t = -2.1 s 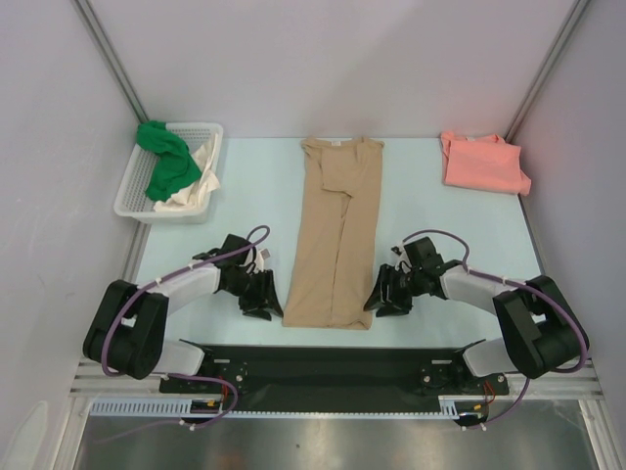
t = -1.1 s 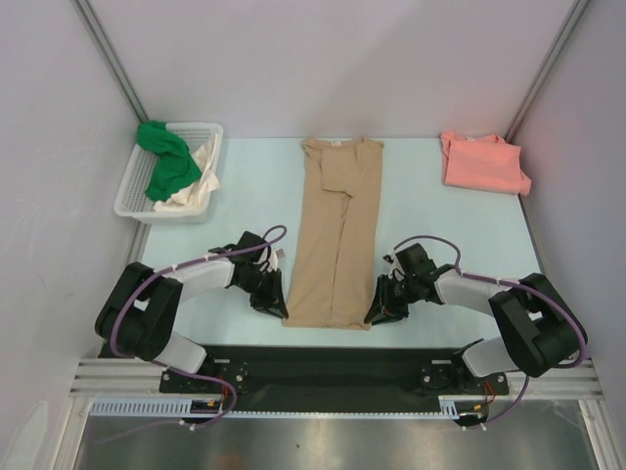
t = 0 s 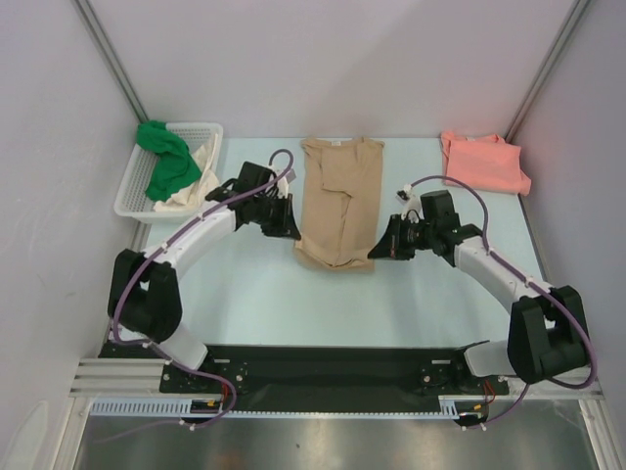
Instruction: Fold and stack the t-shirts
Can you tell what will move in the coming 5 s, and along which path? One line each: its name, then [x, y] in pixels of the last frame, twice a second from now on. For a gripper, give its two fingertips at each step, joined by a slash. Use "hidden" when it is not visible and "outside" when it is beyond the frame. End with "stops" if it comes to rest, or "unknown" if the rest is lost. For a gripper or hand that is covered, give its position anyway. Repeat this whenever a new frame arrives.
robot's left gripper: [299, 238]/[299, 238] [303, 215]/[303, 215] [294, 191]/[311, 190] [278, 223]/[294, 218] [289, 250]/[299, 243] [299, 254]/[306, 250] [302, 247]/[302, 247] [293, 251]/[297, 249] [292, 251]/[303, 246] [303, 250]/[303, 250] [301, 243]/[301, 243]
robot's right gripper: [369, 256]/[369, 256] [374, 226]/[374, 226] [365, 199]/[374, 203] [377, 253]/[388, 259] [367, 254]/[377, 261] [368, 253]/[374, 257] [370, 254]/[370, 254] [375, 254]/[375, 254] [375, 254]/[375, 254] [377, 253]/[377, 253] [382, 253]/[382, 253]

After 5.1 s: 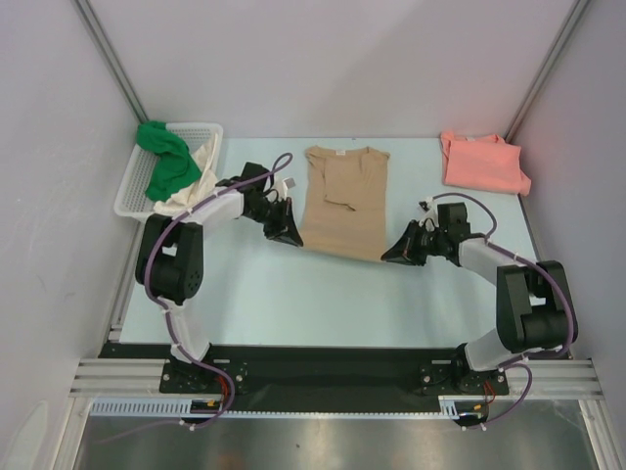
tan t-shirt: [345, 205] [347, 209] [348, 184] [348, 183] [348, 181] [348, 180] [348, 180] [364, 181] [393, 182] [423, 176] [437, 169]
robot's left gripper: [302, 245]/[302, 245] [303, 253]/[303, 253] [316, 158]/[317, 158] [295, 156]/[316, 161] [314, 184]/[330, 185] [319, 198]/[335, 200] [318, 198]/[334, 200] [316, 191]/[333, 195] [296, 177]/[313, 186] [294, 189]/[312, 200] [303, 188]/[320, 200]
robot's right gripper: [383, 257]/[383, 257] [387, 262]/[387, 262] [388, 160]/[388, 160] [385, 171]/[398, 177] [385, 181]/[397, 188] [378, 178]/[389, 185] [374, 179]/[382, 185] [376, 188]/[376, 188] [423, 183]/[423, 183] [453, 167]/[453, 167] [470, 151]/[470, 151]

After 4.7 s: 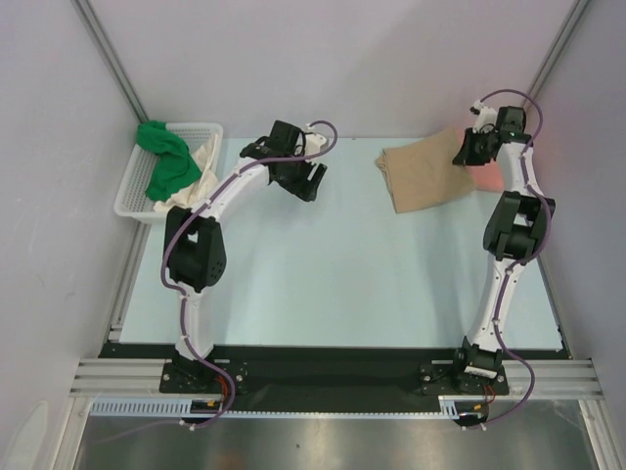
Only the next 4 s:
tan t-shirt: [427, 172] [446, 165] [465, 158] [475, 157] [481, 161] [483, 162] stops
robot's left gripper: [298, 187]/[315, 199] [305, 186]/[323, 200] [306, 187]/[324, 200] [309, 186]/[327, 200] [311, 188]/[328, 202] [313, 193]/[330, 208] [305, 183]/[325, 201] [295, 142]/[323, 163] [262, 186]/[293, 200]
robot's right gripper: [457, 162]/[457, 162] [479, 140]/[479, 140] [490, 136]/[490, 136] [504, 135]/[504, 135] [512, 145]/[512, 145] [515, 149]/[515, 149] [486, 132]/[518, 133] [428, 129]/[461, 129] [381, 206]/[410, 202]

